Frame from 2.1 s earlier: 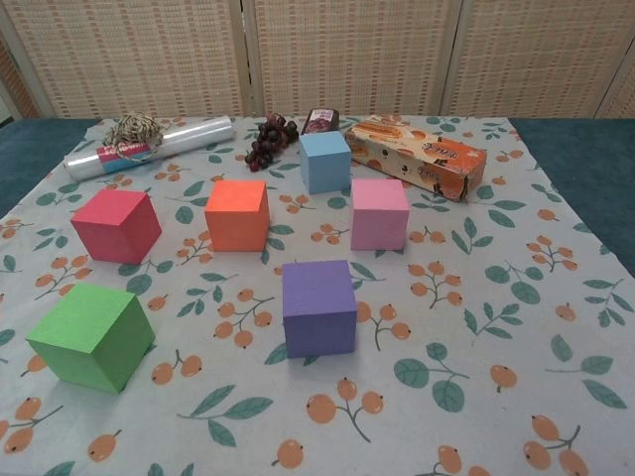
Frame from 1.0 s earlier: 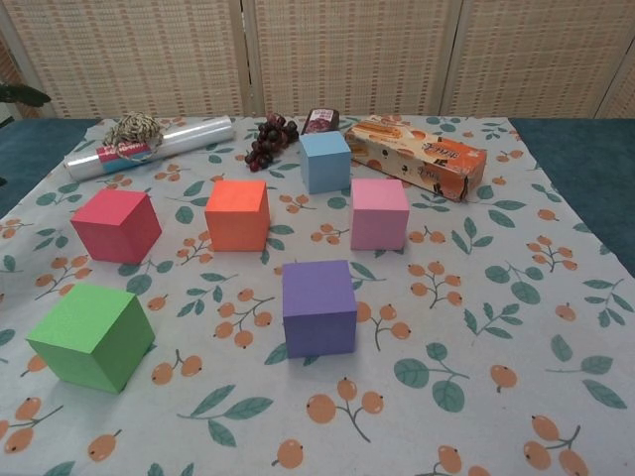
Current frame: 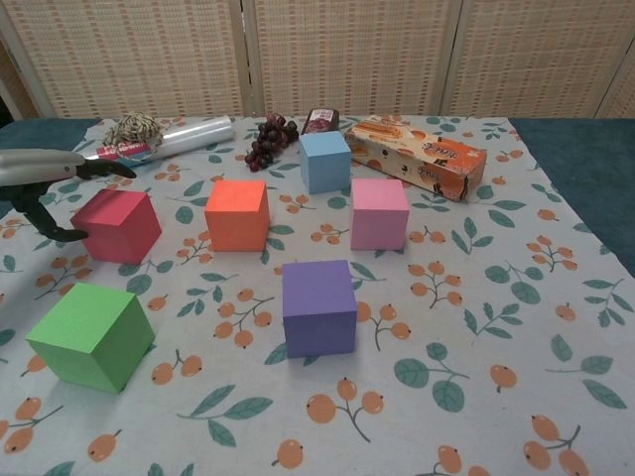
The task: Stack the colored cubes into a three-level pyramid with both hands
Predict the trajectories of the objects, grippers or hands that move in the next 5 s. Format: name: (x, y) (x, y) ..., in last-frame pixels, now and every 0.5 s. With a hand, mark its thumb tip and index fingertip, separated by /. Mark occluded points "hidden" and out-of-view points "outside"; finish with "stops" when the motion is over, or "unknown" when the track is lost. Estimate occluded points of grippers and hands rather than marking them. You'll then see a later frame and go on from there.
red cube: (116, 226) (126, 214) (169, 195) (179, 206) (184, 211) (187, 212) stops
left robot hand: (87, 235)/(135, 177) (104, 219)/(137, 180) (150, 202)/(179, 163) (163, 212)/(189, 175) (170, 217)/(193, 178) (173, 219)/(197, 181) stops

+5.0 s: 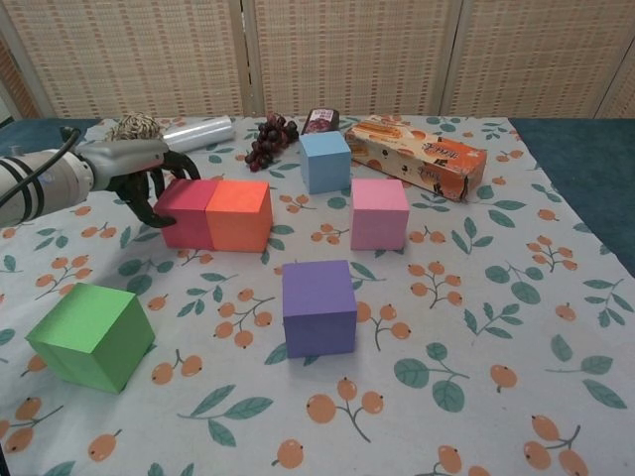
pink cube: (378, 214) (378, 214) (378, 214) (378, 214) (378, 214) (378, 214) (363, 210) (329, 209) (304, 215) (295, 216) (291, 218)
left robot hand: (176, 221)/(200, 181) (174, 223)/(203, 166) (138, 212)/(171, 146) (38, 177)/(70, 95) (11, 191)/(52, 113) (12, 201)/(53, 124) (18, 202)/(59, 125) stops
right robot hand: outside outside outside (585, 176)/(516, 81) (443, 210)/(391, 130) (398, 225)/(362, 163) (380, 229)/(355, 174) (345, 227)/(322, 171) (321, 233)/(299, 179) (311, 234)/(291, 181) (306, 236)/(288, 182)

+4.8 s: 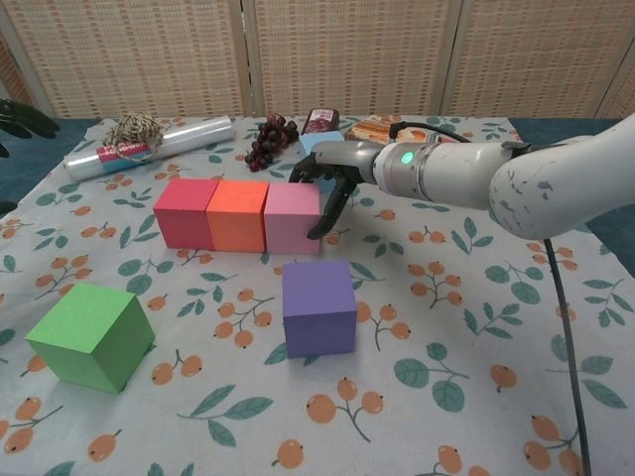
left robot hand: (17, 205)/(59, 128) (17, 206)/(59, 129) (19, 207)/(62, 131) (18, 209)/(62, 131) (18, 207)/(62, 127) (21, 206)/(65, 124) (26, 208)/(70, 124) (23, 211)/(68, 127) stops
right robot hand: (308, 236)/(289, 182) (305, 236)/(287, 182) (305, 236)/(287, 182) (302, 236)/(285, 181) (307, 234)/(282, 170) (328, 233)/(292, 164) (359, 248)/(315, 180) (347, 254)/(306, 185) (353, 257)/(312, 188) (357, 267)/(315, 199) (348, 274)/(308, 202)

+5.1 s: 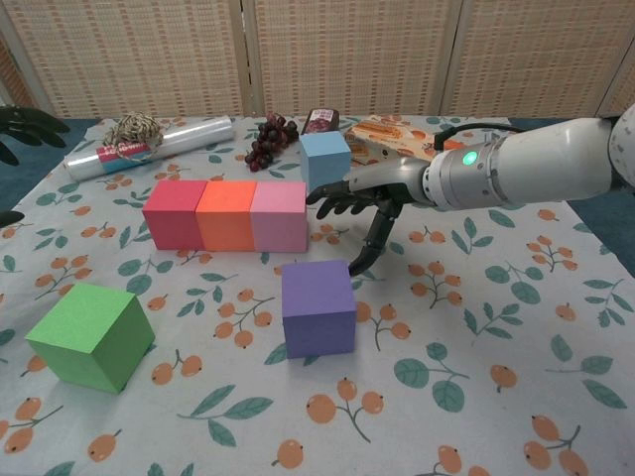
light blue cube: (325, 162) (325, 162) (325, 162) (330, 165) (349, 178) (350, 185) (350, 186) (369, 176) (458, 200) (465, 217) (465, 217)
left robot hand: (24, 215)/(69, 129) (14, 203)/(56, 114) (2, 204)/(41, 114) (0, 203)/(31, 111) (0, 198)/(32, 108) (0, 202)/(25, 113) (0, 204)/(22, 115) (0, 218)/(24, 128) (0, 244)/(27, 152) (0, 297)/(61, 198) (33, 342)/(112, 246)
right robot hand: (346, 275)/(307, 201) (379, 200)/(336, 130) (347, 171)/(311, 121) (342, 181)/(309, 135) (389, 185)/(345, 134) (391, 173)/(345, 121) (361, 200)/(319, 156) (379, 190)/(345, 143) (473, 217)/(421, 171) (529, 177)/(468, 98) (578, 177)/(515, 86)

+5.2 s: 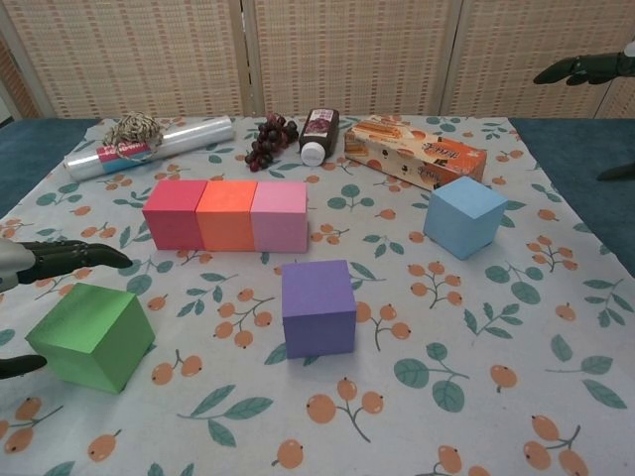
green cube: (92, 336) (90, 307) (79, 139) (158, 137) (181, 158) (187, 165) (189, 170) stops
left robot hand: (47, 360)/(132, 265) (69, 327)/(124, 265) (64, 150)/(98, 91) (149, 140)/(179, 98) (175, 161)/(203, 121) (182, 168)/(210, 128) (183, 173)/(211, 132) (183, 175)/(212, 134) (184, 173)/(213, 132) (185, 176)/(216, 132) (183, 176)/(218, 121)
right robot hand: (597, 178)/(534, 81) (599, 181)/(537, 84) (633, 153)/(579, 57) (633, 148)/(615, 52) (633, 152)/(620, 56) (633, 155)/(627, 59) (633, 157)/(628, 61) (633, 158)/(630, 61) (633, 158)/(631, 61) outside outside

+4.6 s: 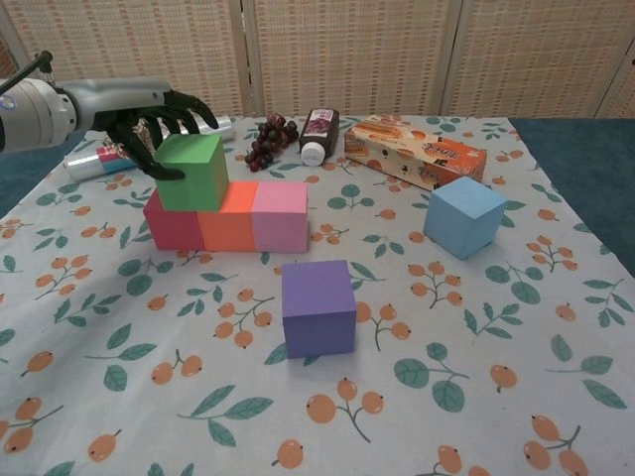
purple cube: (319, 308) (319, 308) (319, 308) (319, 308) (319, 308) (319, 308) (319, 308) (319, 308) (316, 229) (295, 173) (274, 155)
left robot hand: (185, 176)/(218, 128) (183, 177)/(218, 119) (179, 173)/(215, 108) (173, 163)/(209, 94) (139, 144)/(172, 67) (59, 166)/(95, 77) (35, 195)/(75, 100) (36, 202)/(75, 107) (31, 199)/(70, 101) (27, 198)/(64, 100) (25, 196)/(61, 99)
right robot hand: outside outside outside outside (633, 164)/(620, 63) (568, 237)/(490, 127) (421, 303)/(346, 201) (360, 346)/(297, 252) (343, 248)/(304, 182) (318, 183)/(284, 130) (294, 161)/(266, 114)

